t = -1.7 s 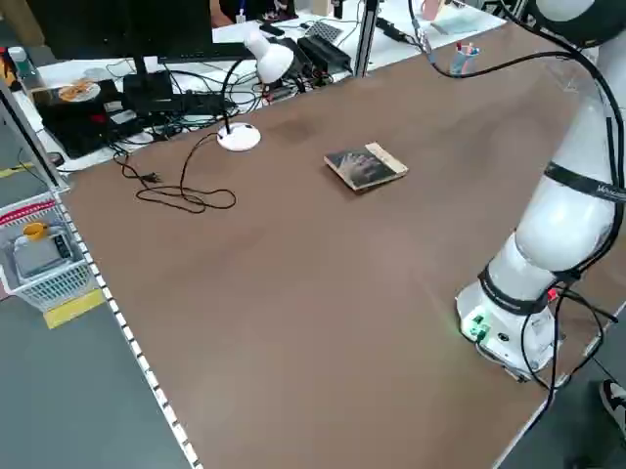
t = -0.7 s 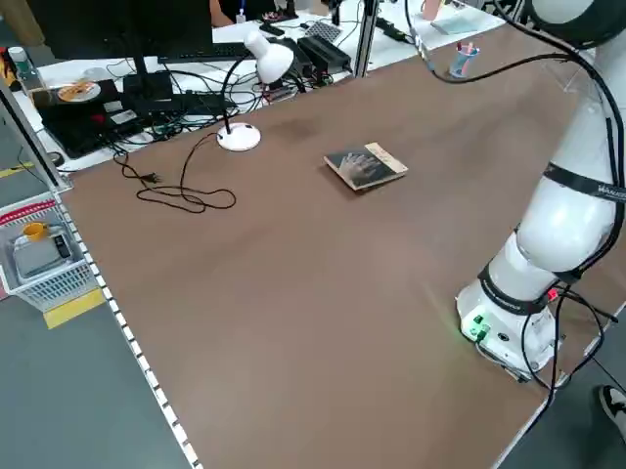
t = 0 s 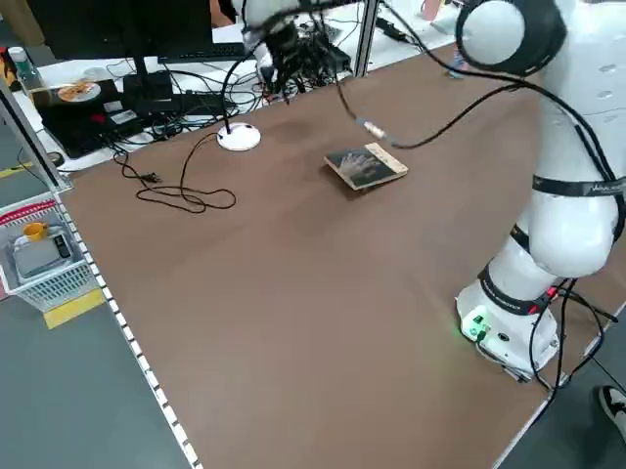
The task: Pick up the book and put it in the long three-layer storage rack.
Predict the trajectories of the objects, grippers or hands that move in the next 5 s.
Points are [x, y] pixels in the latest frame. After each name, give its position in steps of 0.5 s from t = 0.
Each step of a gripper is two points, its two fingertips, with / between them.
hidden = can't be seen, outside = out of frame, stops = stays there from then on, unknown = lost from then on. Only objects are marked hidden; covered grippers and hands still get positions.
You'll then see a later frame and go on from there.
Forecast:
black robot gripper: [288, 104]/[311, 86] [291, 129]/[306, 110] [294, 154]/[301, 133] [299, 165]/[301, 143] [305, 166]/[305, 144] [312, 165]/[310, 144] [317, 164]/[316, 142] [320, 168]/[318, 146] [323, 171]/[322, 150] [329, 172]/[329, 150] [336, 173]/[336, 151]

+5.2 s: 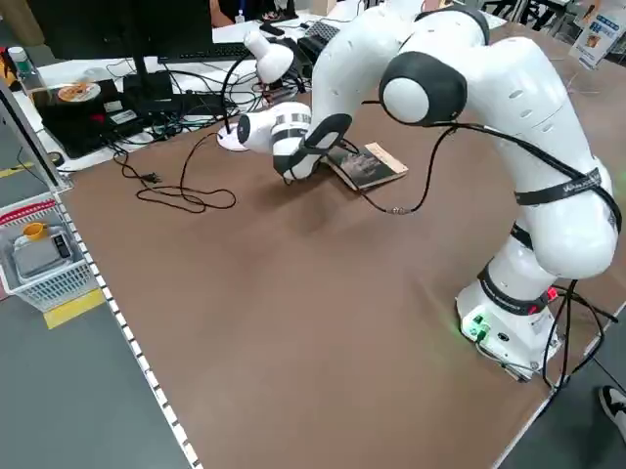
dark-covered book: [366, 166] [366, 166] [366, 166] [366, 166] [367, 166] [369, 165] [371, 165] [374, 165] [375, 164] [378, 159] [379, 154]
black robot gripper: [338, 173]/[338, 151] [342, 174]/[342, 153] [345, 176]/[345, 154] [346, 176]/[346, 155] [347, 176]/[347, 156] [349, 172]/[349, 161] [350, 170]/[350, 163] [351, 169]/[351, 163] [352, 166]/[352, 160] [355, 156]/[355, 150] [362, 138]/[363, 133]

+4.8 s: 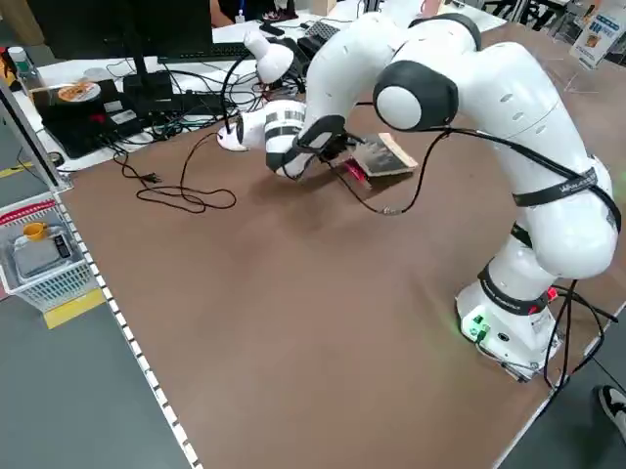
black robot gripper: [357, 149]/[358, 144] [369, 122]/[370, 116] [381, 94]/[381, 89] [401, 75]/[401, 69] [424, 60]/[423, 54] [449, 56]/[448, 51] [475, 53]/[473, 48] [499, 51]/[497, 47] [523, 51]/[519, 47] [535, 52]/[531, 48] [547, 53]/[543, 50]

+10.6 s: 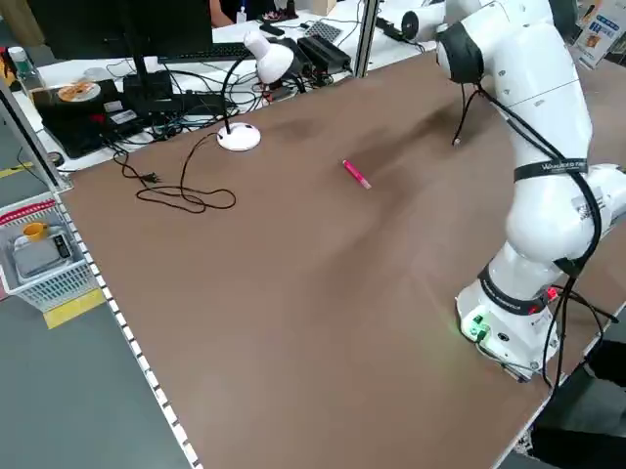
black robot gripper: [545, 47]/[541, 44] [548, 49]/[538, 42] [551, 51]/[535, 40] [550, 50]/[532, 38] [542, 47]/[525, 36] [530, 45]/[513, 33] [502, 46]/[486, 34] [476, 46]/[460, 34] [462, 44]/[439, 36] [448, 41]/[419, 37] [439, 42]/[409, 41]

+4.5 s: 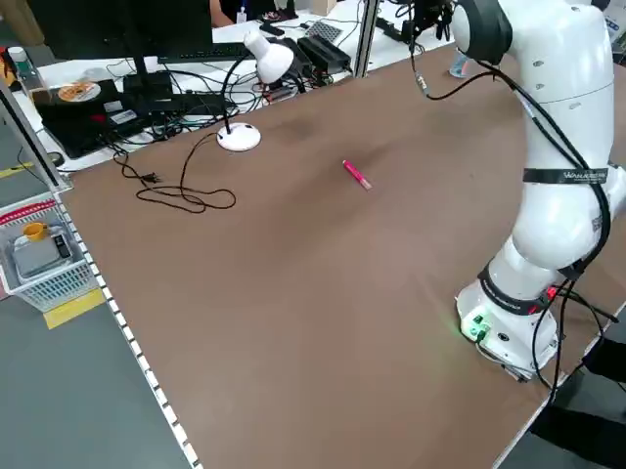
black robot gripper: [448, 41]/[419, 37] [439, 42]/[409, 41] [414, 43]/[397, 43] [379, 44]/[384, 42] [344, 46]/[370, 41] [338, 43]/[369, 40] [338, 41]/[369, 40] [334, 42]/[366, 41] [332, 36]/[365, 35] stops

